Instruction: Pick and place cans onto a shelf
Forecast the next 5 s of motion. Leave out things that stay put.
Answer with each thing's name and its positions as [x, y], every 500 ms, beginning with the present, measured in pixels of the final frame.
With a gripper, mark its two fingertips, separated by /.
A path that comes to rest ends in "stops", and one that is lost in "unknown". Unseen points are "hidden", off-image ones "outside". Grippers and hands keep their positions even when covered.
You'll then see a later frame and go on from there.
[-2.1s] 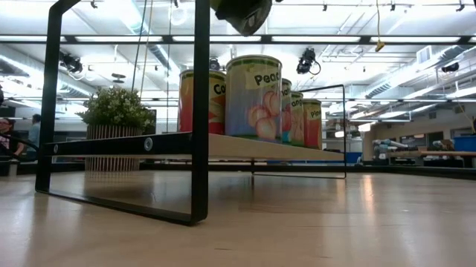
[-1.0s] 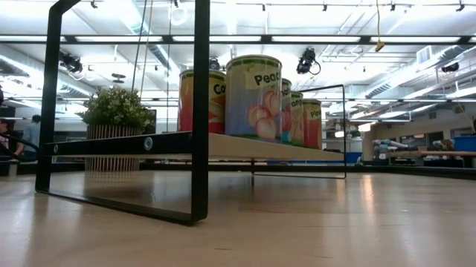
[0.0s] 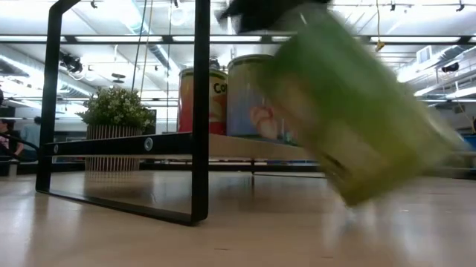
robot's left gripper: outside outside [203, 3]/outside [201, 9]/outside [201, 9]/outside [202, 8]/outside [206, 22]/outside [207, 25]/outside [224, 22]/outside [238, 11]/outside outside
robot's right gripper: [217, 15]/[236, 29] outside/[344, 32] outside outside outside outside outside outside outside/[427, 21] outside outside

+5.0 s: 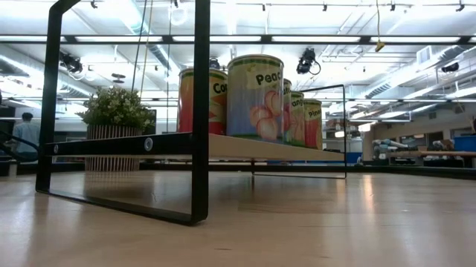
purple peaches can: [255, 98] [255, 98] [255, 98] [261, 98] [275, 99] [288, 100] [297, 100] stops
robot's left gripper: outside outside outside outside [233, 17]/outside outside outside outside outside outside outside
robot's right gripper: outside outside outside outside outside outside outside/[301, 4] outside outside outside outside

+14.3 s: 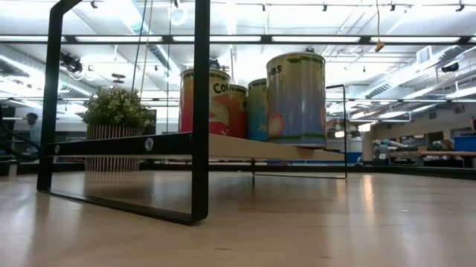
green can: hidden hidden hidden hidden hidden hidden hidden [393, 39] [346, 43] [299, 47] [275, 58]
purple peaches can: [297, 100] [297, 100] [297, 100] [297, 100] [297, 100] [297, 100] [297, 100] [297, 100] [288, 101] [279, 102] [277, 102]
robot's right gripper: outside outside outside outside outside outside outside [366, 57]/[355, 77] [301, 79]/[303, 91] [252, 33]/[264, 73] [192, 88]/[228, 103]

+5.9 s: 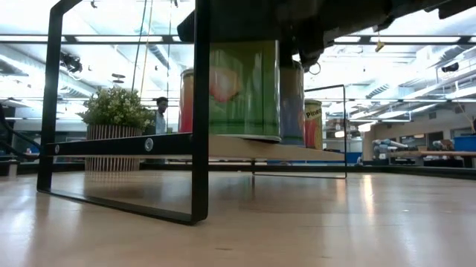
green can: [242, 82] [239, 83] [238, 83] [236, 85] [235, 86] [226, 88] [219, 90] stops
purple peaches can: [277, 102] [267, 104] [267, 104] [267, 104] [267, 104] [261, 104] [255, 104] stops
teal tomatoes can: hidden hidden hidden hidden hidden hidden hidden [265, 113] [265, 113] [269, 113] [277, 112]
robot's left gripper: outside outside outside outside outside outside outside outside [185, 71]/[200, 70] [191, 107]/[207, 104] [204, 104]/[217, 95]
robot's right gripper: [185, 38]/[221, 59] [181, 43]/[217, 54] [178, 19]/[215, 31] outside outside [279, 72]/[302, 85] [264, 88]/[287, 95] [298, 46]/[307, 58] [314, 39]/[321, 54] [320, 51]/[326, 59] [328, 41]/[329, 54]

